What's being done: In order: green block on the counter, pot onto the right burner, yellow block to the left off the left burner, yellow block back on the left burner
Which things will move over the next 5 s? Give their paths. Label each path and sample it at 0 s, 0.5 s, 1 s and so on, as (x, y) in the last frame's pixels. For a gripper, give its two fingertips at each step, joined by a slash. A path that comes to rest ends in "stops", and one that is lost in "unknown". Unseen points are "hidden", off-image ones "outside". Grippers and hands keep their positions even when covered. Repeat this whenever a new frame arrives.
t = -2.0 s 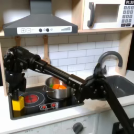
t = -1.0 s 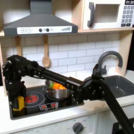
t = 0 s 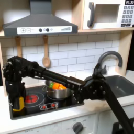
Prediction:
yellow block: (18, 103) (21, 98) (28, 95) (28, 97) (27, 98) (27, 100) stops
gripper: (15, 108)/(19, 102) (18, 101)/(22, 95) (24, 98)/(28, 93) (25, 101)/(28, 95) (24, 102)/(28, 96) (24, 102)/(28, 96) (24, 103)/(29, 95) (24, 100)/(29, 92) (24, 96)/(30, 88) (29, 91)/(34, 83) (37, 88)/(42, 80)

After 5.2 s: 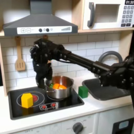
gripper: (41, 87)/(47, 79) (51, 80)/(58, 73) (68, 77)/(76, 70) (77, 80)/(85, 73) (85, 81)/(94, 74) (92, 86)/(101, 78) (101, 89)/(111, 81) (105, 86)/(109, 83) (98, 81)/(98, 81) (91, 71)/(91, 71) (83, 62)/(83, 62)

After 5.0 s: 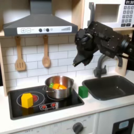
gripper: (83, 62)/(83, 62) (69, 61)/(69, 61) (63, 59)/(63, 59) (56, 53)/(56, 53) (53, 53)/(57, 49) (50, 56)/(59, 47) (50, 56)/(59, 47) (47, 55)/(54, 48) (40, 50)/(41, 49) (39, 39)/(39, 39) (40, 36)/(40, 36)

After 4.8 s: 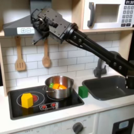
gripper: (40, 37)/(40, 37) (40, 33)/(40, 33) (41, 31)/(41, 31) (43, 34)/(43, 34) (46, 32)/(46, 32) (46, 28)/(46, 28) (43, 28)/(43, 28) (43, 29)/(43, 29) (47, 33)/(47, 33) (50, 39)/(50, 39) (49, 43)/(49, 43)

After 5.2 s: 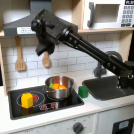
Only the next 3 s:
gripper: (47, 53)/(47, 53) (55, 64)/(55, 64) (62, 73)/(62, 73) (65, 81)/(65, 81) (62, 83)/(66, 81) (58, 85)/(70, 79) (58, 85)/(70, 79)

